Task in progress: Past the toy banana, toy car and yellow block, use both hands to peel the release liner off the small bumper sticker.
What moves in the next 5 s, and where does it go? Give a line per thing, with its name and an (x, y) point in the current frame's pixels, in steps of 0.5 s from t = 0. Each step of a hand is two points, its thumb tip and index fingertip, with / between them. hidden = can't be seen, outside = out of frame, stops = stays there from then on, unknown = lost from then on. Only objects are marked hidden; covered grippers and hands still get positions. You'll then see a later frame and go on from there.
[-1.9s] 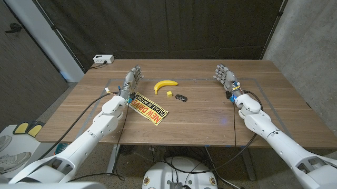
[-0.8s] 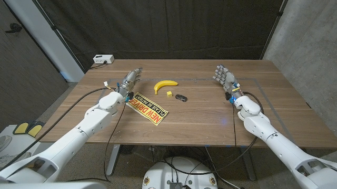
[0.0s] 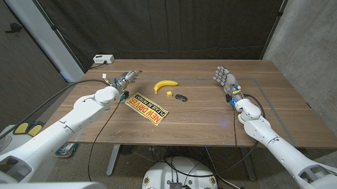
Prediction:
left robot hand: (138, 73)/(142, 71) (137, 72)/(142, 72) (138, 72)/(144, 76) (137, 72)/(141, 78) (135, 73)/(138, 80) (135, 74)/(137, 83) (135, 77)/(135, 86) (137, 80)/(136, 88) (140, 82)/(138, 91) (141, 84)/(139, 93) (142, 85)/(139, 94)

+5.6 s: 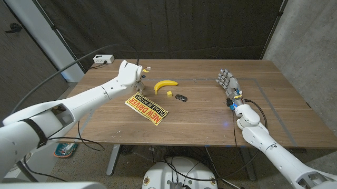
left robot hand: (143, 87)/(140, 95) (143, 87)/(140, 95) (143, 88)/(139, 96) (142, 90)/(137, 97) (143, 90)/(137, 97) (144, 91)/(138, 97) (145, 91)/(141, 98) (151, 92)/(146, 92) (159, 87)/(152, 80) (161, 76)/(155, 69) (158, 67)/(154, 61)
right robot hand: (229, 76)/(224, 69) (229, 76)/(225, 69) (230, 76)/(226, 69) (232, 76)/(227, 69) (232, 76)/(228, 68) (232, 75)/(228, 68) (233, 75)/(229, 67) (231, 75)/(227, 68) (223, 78)/(220, 71) (209, 83)/(212, 78) (197, 88)/(205, 83)

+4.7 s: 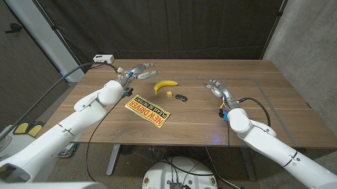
left robot hand: (161, 72)/(155, 65) (156, 64)/(154, 58) (152, 56)/(152, 52) (149, 52)/(151, 48) (148, 51)/(151, 47) (148, 52)/(150, 47) (147, 52)/(149, 48) (145, 53)/(148, 49) stops
right robot hand: (203, 84)/(210, 80) (193, 91)/(202, 85) (184, 99)/(193, 88) (176, 105)/(186, 93) (171, 111)/(180, 96) (166, 115)/(174, 101) (161, 117)/(169, 103) (157, 119)/(165, 105) (157, 119)/(163, 106) (163, 117)/(165, 106) (168, 115)/(167, 107)

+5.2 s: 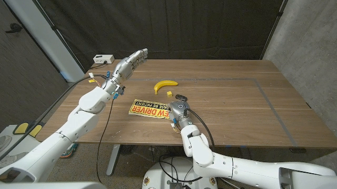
yellow bumper sticker: (153, 110) (155, 110) (155, 114) (155, 114) (155, 114) (155, 114) (155, 114) (156, 112) (161, 108) (164, 105) (168, 99)
right robot hand: (170, 114)/(167, 107) (172, 112)/(170, 107) (173, 103)/(170, 98) (166, 93)/(173, 85) (162, 106)/(172, 95) (161, 114)/(174, 102) (161, 118)/(173, 107) (163, 117)/(173, 107) (170, 113)/(174, 106) (173, 107)/(178, 103) (178, 101)/(183, 99)

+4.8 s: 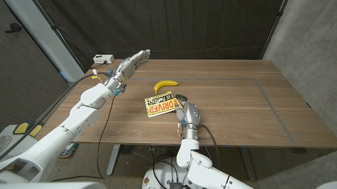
yellow bumper sticker: (165, 104) (174, 90) (181, 81) (182, 76) (179, 74) (178, 74) stops
left robot hand: (146, 54)/(150, 50) (149, 55)/(152, 51) (152, 61)/(153, 55) (155, 66)/(153, 57) (158, 65)/(156, 56) (161, 64)/(161, 56) (160, 63)/(161, 57) (160, 62)/(161, 57) (161, 62)/(163, 56) (161, 62)/(162, 57) (160, 62)/(161, 58)
right robot hand: (175, 104)/(180, 101) (184, 94)/(190, 94) (191, 88)/(197, 90) (192, 84)/(199, 87) (190, 82)/(197, 85) (189, 81)/(196, 84) (189, 81)/(195, 83) stops

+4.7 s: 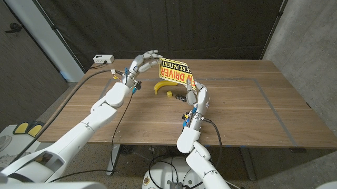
yellow bumper sticker: (177, 73) (176, 72) (176, 72) (175, 72) (170, 69) (158, 69) (166, 67) (166, 71) (173, 76) (178, 78) (180, 81)
left robot hand: (161, 61)/(162, 57) (160, 62)/(160, 59) (159, 62)/(159, 59) (158, 62)/(158, 59) (156, 59)/(157, 56) (154, 54)/(156, 51) (157, 52)/(159, 49) (163, 57)/(165, 52) (170, 60)/(172, 55) (177, 63)/(179, 59) (182, 66)/(184, 62)
right robot hand: (188, 79)/(194, 81) (188, 79)/(194, 81) (187, 79)/(194, 81) (187, 78)/(193, 80) (187, 77)/(193, 77) (191, 77)/(195, 76) (192, 77)/(195, 75) (192, 73)/(194, 71) (192, 70)/(194, 68) (190, 68)/(194, 65) (190, 65)/(195, 64)

